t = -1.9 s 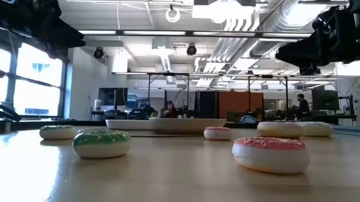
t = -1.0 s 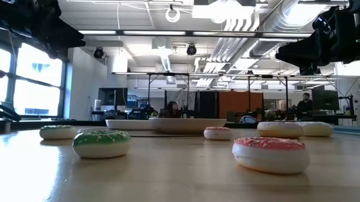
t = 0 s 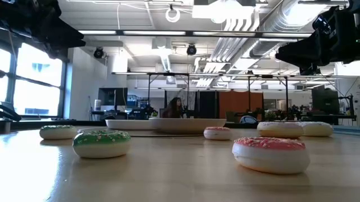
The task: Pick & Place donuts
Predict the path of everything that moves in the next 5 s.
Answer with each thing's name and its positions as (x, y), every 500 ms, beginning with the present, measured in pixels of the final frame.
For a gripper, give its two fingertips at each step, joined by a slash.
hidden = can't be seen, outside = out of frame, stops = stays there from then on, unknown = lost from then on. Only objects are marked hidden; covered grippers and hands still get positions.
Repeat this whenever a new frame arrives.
large white sprinkled donut: (312, 129) (312, 129) (312, 129) (312, 129) (312, 129) (312, 129) (312, 129) (311, 128) (302, 121) (245, 77) (206, 94)
robot's left gripper: (85, 45)/(84, 38) (85, 45)/(84, 38) (87, 48)/(87, 45) (87, 47)/(87, 41) (88, 42)/(88, 36) (101, 27)/(100, 20) (124, 42)/(124, 36) stops
robot's right gripper: (279, 51)/(276, 56) (279, 51)/(276, 56) (279, 51)/(276, 56) (279, 51)/(276, 56) (277, 41)/(275, 45) (275, 35)/(274, 39) (288, 87)/(289, 90) (304, 123)/(308, 123) (305, 131)/(306, 131) (230, 61)/(230, 62) (196, 88)/(197, 88)

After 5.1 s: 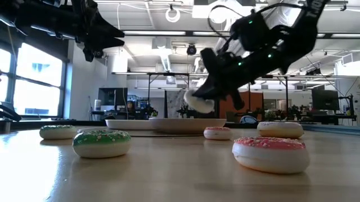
large white sprinkled donut: (199, 102) (195, 114) (182, 119) (180, 123) stops
robot's right gripper: (192, 99)/(192, 99) (186, 114)/(190, 116) (180, 110)/(185, 113) (171, 91)/(176, 95) (179, 98)/(184, 101) (205, 80)/(210, 83) (240, 86)/(245, 88) (282, 86)/(285, 85) (301, 81)/(304, 79) (308, 96)/(312, 95) (320, 130)/(324, 128)

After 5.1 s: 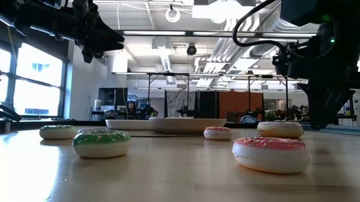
large pale pink donut: (280, 130) (280, 130) (264, 118) (238, 99) (211, 80) (203, 87) (199, 101) (195, 115) stops
robot's right gripper: (317, 131)/(322, 129) (324, 144)/(327, 143) (269, 114)/(274, 113) (272, 136)/(276, 135) (204, 78)/(205, 79) (196, 108)/(197, 108) (195, 111)/(199, 113) (198, 103)/(203, 107) (222, 78)/(226, 88) (331, 47)/(314, 65) outside

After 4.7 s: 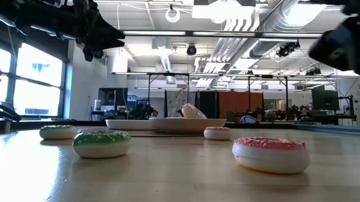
large mint donut with dark drizzle: hidden hidden hidden (220, 81) (206, 97) (195, 106) (188, 112) (186, 114) stops
robot's left gripper: (125, 44)/(126, 38) (125, 44)/(126, 38) (125, 44)/(126, 38) (126, 39)/(127, 33) (144, 52)/(145, 47) (147, 48)/(147, 44) (146, 52)/(146, 47) (145, 52)/(146, 48) (144, 55)/(144, 50) stops
robot's right gripper: outside outside outside (236, 74)/(236, 74) (209, 95)/(210, 95) (182, 104)/(184, 103) (183, 101)/(186, 98) (190, 98)/(193, 95) (281, 88)/(281, 87) outside outside

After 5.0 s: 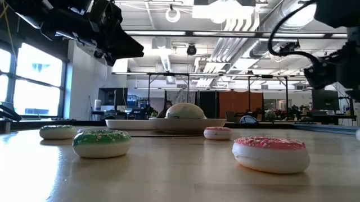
small pale donut: (359, 135) (215, 56) (184, 72) (154, 87) (150, 92) (147, 96) (142, 102) (130, 115) hidden hidden hidden
robot's left gripper: (144, 55)/(144, 50) (142, 49)/(142, 44) (125, 34)/(125, 28) (123, 42)/(124, 37) (123, 42)/(124, 37) (123, 43)/(123, 37) (125, 72)/(129, 71) (124, 100)/(128, 99) (129, 90)/(133, 87) (133, 70)/(134, 65) (134, 69)/(136, 64)
robot's right gripper: outside (212, 58)/(213, 59) (148, 78)/(148, 78) (145, 95)/(146, 96) (144, 91)/(148, 92) (148, 103)/(152, 104) (135, 95)/(138, 97) (138, 97)/(140, 94) (159, 89)/(161, 88) (206, 95)/(204, 98) (224, 137)/(223, 135)

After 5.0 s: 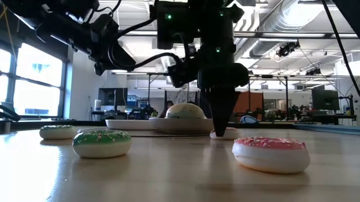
small pink sprinkled donut: (224, 134) (169, 88) (145, 79) (152, 101) (154, 115) hidden hidden hidden hidden hidden hidden
small pink sprinkled donut: (271, 155) (271, 155) (271, 155) (271, 155) (271, 155) (271, 155) (271, 155) (268, 153) (212, 112) (137, 71) (147, 101)
robot's left gripper: (134, 69)/(136, 64) (134, 69)/(136, 65) (134, 50)/(135, 44) (134, 51)/(135, 45) (133, 52)/(134, 46) (119, 60)/(117, 52) (92, 73)/(87, 66) (85, 87)/(82, 79) (86, 87)/(83, 79) (87, 87)/(85, 79) (95, 88)/(94, 82)
robot's right gripper: (224, 137)/(223, 135) (200, 106)/(200, 106) (135, 66)/(135, 66) (151, 97)/(151, 97) (149, 100)/(152, 101) (160, 77)/(160, 81) (231, 70)/(222, 80) (275, 149)/(261, 154) (164, 79)/(163, 80) (141, 62)/(141, 62) (148, 100)/(149, 101)

